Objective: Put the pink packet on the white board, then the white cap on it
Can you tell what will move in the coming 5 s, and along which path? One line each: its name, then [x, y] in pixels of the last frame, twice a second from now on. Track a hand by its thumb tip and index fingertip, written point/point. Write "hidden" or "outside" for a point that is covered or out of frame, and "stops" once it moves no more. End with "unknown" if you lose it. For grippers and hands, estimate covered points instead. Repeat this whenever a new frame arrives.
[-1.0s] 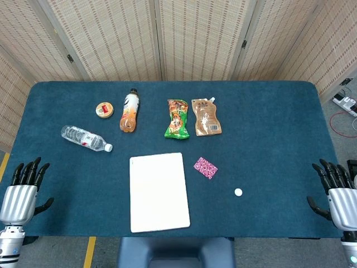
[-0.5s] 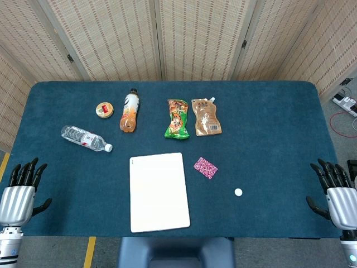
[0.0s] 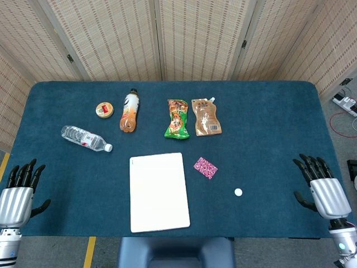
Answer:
pink patterned packet: [206, 168] [206, 168] [206, 168] [206, 168] [206, 168] [206, 168] [206, 168] [206, 168] [206, 168] [201, 169] [180, 179]
left robot hand: [49, 201]/[44, 166] [44, 204]/[37, 169] [39, 207]/[31, 171] stops
right robot hand: [296, 193]/[294, 160] [251, 180]/[237, 152] [221, 175]/[203, 152] [218, 175]/[201, 158] [210, 173]/[196, 160] [209, 173]/[195, 160] [209, 173]/[196, 160] [209, 172]/[197, 160] [208, 171]/[197, 160] [203, 172]/[192, 160] [181, 181]/[169, 170]

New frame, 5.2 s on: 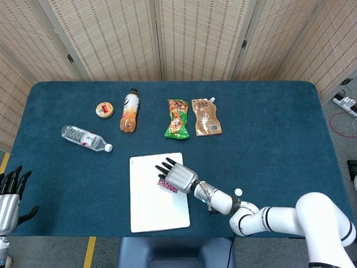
small round white cap: [238, 192] [238, 192] hidden [238, 192] [238, 192] [238, 192] [238, 192] [222, 188] hidden hidden [167, 183]
left robot hand: [38, 207]/[30, 172] [39, 207]/[32, 172] [44, 205]/[39, 170] [45, 205]/[40, 170] [44, 205]/[38, 170] [44, 205]/[38, 170] [43, 206]/[37, 171] [42, 206]/[35, 171] [38, 208]/[30, 172] [34, 209]/[26, 173] [33, 208]/[25, 173]
right robot hand: [171, 185]/[158, 175] [184, 183]/[167, 171] [228, 187]/[212, 173] [242, 198]/[229, 181] [243, 198]/[232, 183] [242, 196]/[233, 183] [241, 196]/[232, 183] [225, 191]/[215, 179] [191, 187]/[180, 176] [171, 185]/[160, 175] [169, 183]/[156, 171]

